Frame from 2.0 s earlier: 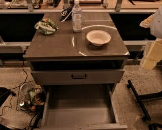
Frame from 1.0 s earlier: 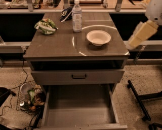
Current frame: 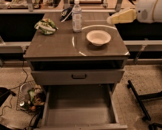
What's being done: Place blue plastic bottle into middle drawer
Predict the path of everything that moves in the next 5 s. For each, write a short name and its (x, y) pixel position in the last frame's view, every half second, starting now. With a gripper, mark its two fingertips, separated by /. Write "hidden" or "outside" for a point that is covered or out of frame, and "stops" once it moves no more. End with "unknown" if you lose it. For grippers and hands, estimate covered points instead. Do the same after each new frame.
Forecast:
robot gripper with yellow fingers: (108, 21)/(109, 19) (104, 17)/(106, 14) (100, 15)/(102, 13) (87, 15)/(90, 12) (75, 15)/(78, 12) (70, 14)/(73, 10) (65, 13)/(70, 9) (65, 13)/(71, 9) (66, 15)/(72, 10) (67, 14)/(73, 11) (68, 14)/(73, 11)

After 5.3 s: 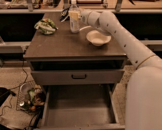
clear plastic bottle with white cap: (74, 18) (77, 11) (81, 6) (83, 8) (82, 19) (80, 35) (80, 40) stops
robot gripper with yellow fingers: (69, 14)/(74, 11) (70, 6)/(76, 4) (75, 1)/(80, 0) (76, 4)/(82, 2) (74, 16)/(83, 9) (73, 35)/(82, 26) (72, 41)/(82, 31) stops

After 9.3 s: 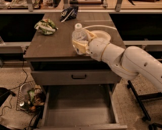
clear plastic bottle with white cap: (80, 40) (77, 41) (75, 41) (73, 41) (70, 41) (69, 33) (67, 25) (72, 21) (89, 34) (94, 64) (96, 84)
robot gripper with yellow fingers: (72, 41)/(82, 31) (69, 42)/(80, 31) (68, 43)/(78, 32) (67, 43)/(77, 33) (67, 43)/(76, 33) (65, 35)/(74, 24) (63, 27)/(72, 16) (68, 21)/(77, 9) (87, 32)/(94, 22) (91, 65)/(102, 53) (92, 88)/(104, 74)

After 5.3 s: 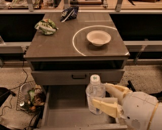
clear plastic bottle with white cap: (96, 95) (90, 95) (79, 101) (68, 105) (65, 103) (68, 98) (74, 89) (78, 90) (84, 92) (85, 99) (84, 104)
robot gripper with yellow fingers: (91, 100)/(104, 86) (86, 99)/(98, 85) (74, 105)/(86, 92) (63, 108)/(74, 97) (61, 107)/(71, 96) (64, 101)/(74, 91) (71, 91)/(78, 82) (77, 92)/(82, 82) (84, 95)/(87, 85) (85, 101)/(88, 92) (84, 106)/(88, 97)

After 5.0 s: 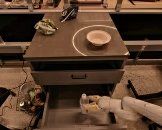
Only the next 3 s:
robot gripper with yellow fingers: (84, 106)/(88, 97) (83, 108)/(87, 100) (83, 108)/(86, 100) (83, 108)/(86, 99) (83, 109)/(86, 101) (83, 108)/(86, 100) (83, 106)/(88, 98)

